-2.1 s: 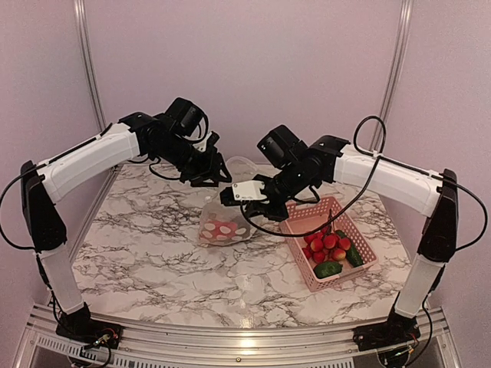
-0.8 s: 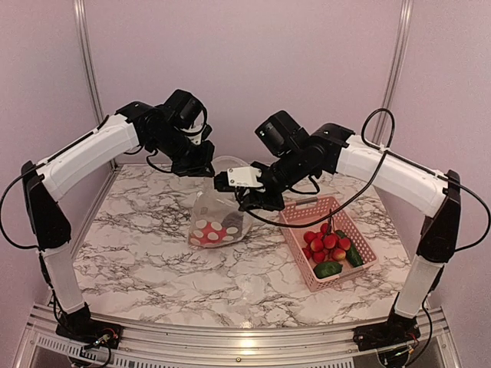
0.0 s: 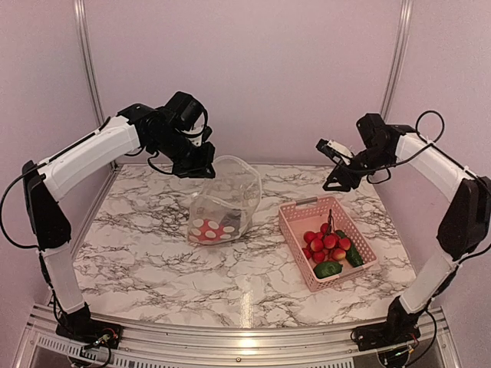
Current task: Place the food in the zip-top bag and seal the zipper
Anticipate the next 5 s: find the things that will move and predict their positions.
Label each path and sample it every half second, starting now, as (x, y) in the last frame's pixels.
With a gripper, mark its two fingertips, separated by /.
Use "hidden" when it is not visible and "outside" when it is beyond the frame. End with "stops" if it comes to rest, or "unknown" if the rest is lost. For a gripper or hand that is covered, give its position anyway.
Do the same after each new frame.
bunch of red fruit: (326, 243) (326, 243) (326, 243) (320, 231) (305, 199) (286, 166) (252, 158) (242, 174) (240, 190) (231, 204) (226, 216)
round green vegetable: (328, 269) (328, 269) (328, 269) (328, 266) (329, 260) (330, 254) stops
robot's right gripper: (324, 188)/(328, 181) (332, 211)/(337, 207) (328, 216)/(332, 215) (324, 216)/(325, 216) (326, 176)/(326, 176) (293, 136)/(293, 136) (260, 121)/(260, 121) (244, 143)/(244, 142) (239, 159)/(239, 158) (230, 174)/(230, 173) (239, 185)/(239, 173)

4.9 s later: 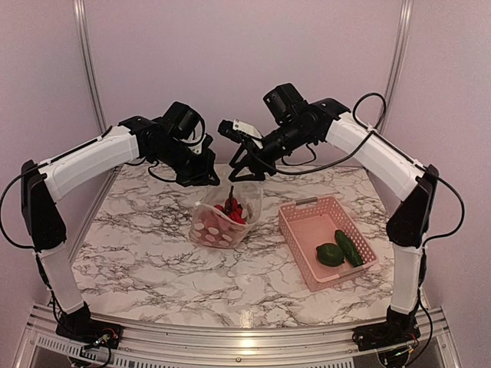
clear zip-top bag with white dots: (226, 210) (224, 210) (227, 216) (224, 216) (216, 209) stops
bunch of red fruit: (226, 216) (225, 216) (227, 223) (225, 226) (215, 216) stops
round green vegetable: (330, 255) (330, 255) (330, 255) (330, 255) (330, 255) (330, 255) (330, 255) (330, 255) (330, 255) (330, 255) (329, 238)
red vegetable: (209, 232) (209, 232) (213, 244) (212, 247) (200, 234) stops
dark purple eggplant: (237, 217) (237, 217) (242, 225) (241, 227) (231, 216) stops
robot's left gripper: (218, 183)/(218, 183) (216, 185)/(216, 185) (216, 186)/(216, 186) (208, 175)/(208, 175) (205, 186)/(205, 186) (205, 185)/(205, 185) (205, 183)/(205, 183) (207, 183)/(207, 183) stops
robot's right gripper: (231, 180)/(232, 167) (254, 223)/(248, 207) (244, 220)/(244, 220) (247, 204)/(247, 204) (246, 216)/(243, 204) (289, 190)/(289, 177) (332, 231)/(333, 222) (334, 247)/(338, 233) (331, 251)/(336, 237) (330, 256)/(336, 243) (327, 257)/(334, 246)

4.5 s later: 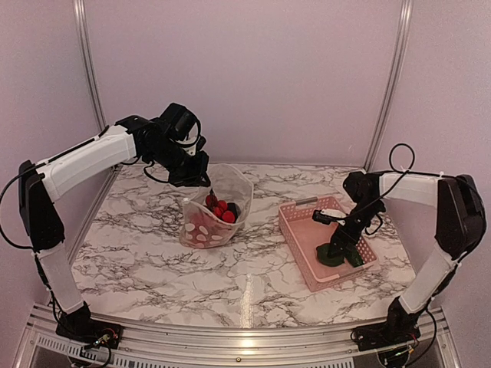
round green vegetable: (330, 255) (329, 237) (328, 220) (295, 174) (248, 175) (235, 184) (233, 208) (232, 215) stops
robot's right gripper: (329, 256)/(336, 243) (327, 257)/(334, 246) (326, 227)/(330, 218) (290, 173)/(292, 161) (241, 186)/(240, 169) (234, 197)/(235, 180) (231, 204)/(233, 179) (260, 172)/(264, 144) (303, 178)/(310, 159) (338, 223)/(347, 212) (340, 236)/(348, 227)

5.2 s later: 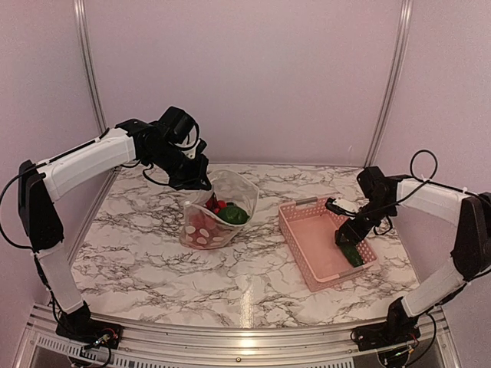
green cucumber: (349, 248) (351, 249) (351, 248) (351, 248) (350, 248) (348, 247) (342, 242) (335, 227) (316, 187) (277, 152) (237, 155)
robot's right gripper: (338, 243)/(345, 235) (338, 245)/(348, 236) (337, 245)/(346, 235) (328, 248)/(334, 240) (335, 241)/(343, 233) (336, 240)/(345, 231) (332, 246)/(340, 238) (326, 226)/(331, 220) (307, 183)/(311, 177) (267, 141)/(272, 134) (231, 146)/(236, 139)

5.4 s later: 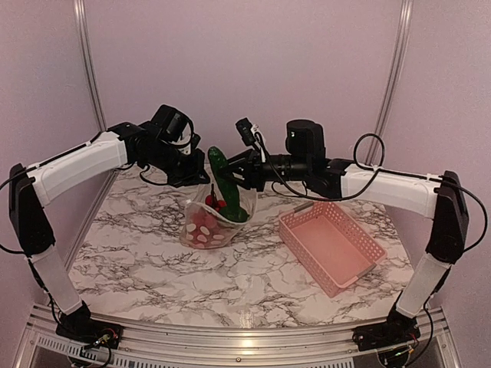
clear zip-top bag with white dots: (218, 209) (216, 209) (216, 208) (216, 208) (214, 210) (212, 217) (211, 221) stops
bunch of red fruit: (213, 216) (213, 216) (213, 216) (213, 216) (211, 218) (208, 223) (209, 225) (208, 225) (206, 223) (203, 225) (205, 227)
round green vegetable: (232, 215) (232, 216) (232, 215) (231, 215) (228, 217) (228, 220) (228, 224) (228, 221) (227, 220) stops
green cucumber: (225, 182) (222, 200) (214, 208) (213, 209) (211, 211) (205, 211) (202, 221) (198, 220) stops
red vegetable: (199, 235) (199, 235) (199, 235) (199, 235) (199, 237) (199, 243) (199, 246) (197, 243) (192, 240) (191, 241) (196, 247)
robot's left gripper: (209, 181)/(209, 181) (208, 178)/(208, 178) (206, 178)/(206, 178) (205, 178)/(205, 178) (204, 179)/(204, 179) (200, 173)/(202, 172) (196, 181)/(205, 178) (198, 198)/(200, 198) (201, 188)/(201, 188) (192, 187)/(205, 184) (156, 183)/(168, 184)
robot's right gripper: (218, 173)/(222, 167) (217, 195)/(220, 190) (230, 181)/(234, 168) (235, 220)/(231, 201) (225, 229)/(224, 224) (217, 206)/(217, 206) (219, 211)/(219, 211) (217, 208)/(217, 208) (213, 223)/(213, 203) (201, 212)/(201, 212) (214, 201)/(214, 201)

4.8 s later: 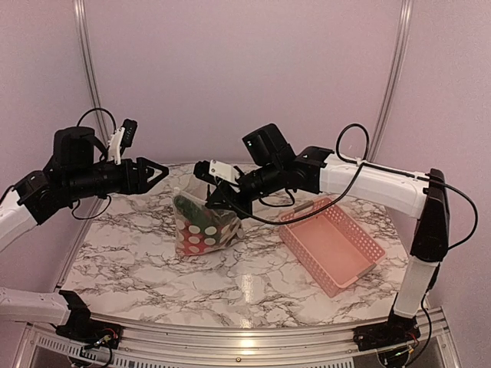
clear zip-top bag with white dots: (206, 218) (211, 222) (213, 223) (213, 223) (213, 223) (213, 223) (213, 222) (206, 223) (199, 223) stops
bunch of red fruit: (204, 225) (207, 232) (208, 234) (208, 234) (208, 234) (208, 233) (206, 233) (198, 232) (189, 232) stops
green cucumber: (194, 215) (199, 222) (200, 224) (200, 224) (200, 224) (200, 223) (200, 223) (194, 221) (187, 222) stops
red vegetable: (193, 244) (200, 252) (202, 255) (202, 255) (202, 255) (201, 254) (199, 252) (189, 250) (178, 248) stops
robot's left gripper: (154, 172)/(169, 172) (168, 195)/(177, 198) (180, 198)/(187, 201) (180, 208)/(186, 211) (179, 206)/(183, 208) (179, 203)/(184, 206) (182, 202)/(182, 202) (174, 199)/(174, 199) (168, 196)/(168, 196) (165, 198)/(165, 198) (165, 200)/(165, 200)
robot's right gripper: (208, 205)/(208, 205) (217, 205)/(217, 204) (217, 205)/(217, 204) (217, 205)/(217, 204) (217, 204)/(217, 204) (217, 204)/(217, 204) (215, 208)/(216, 200) (185, 201)/(185, 185) (175, 199)/(177, 185) (168, 193)/(170, 179) (167, 197)/(168, 189)

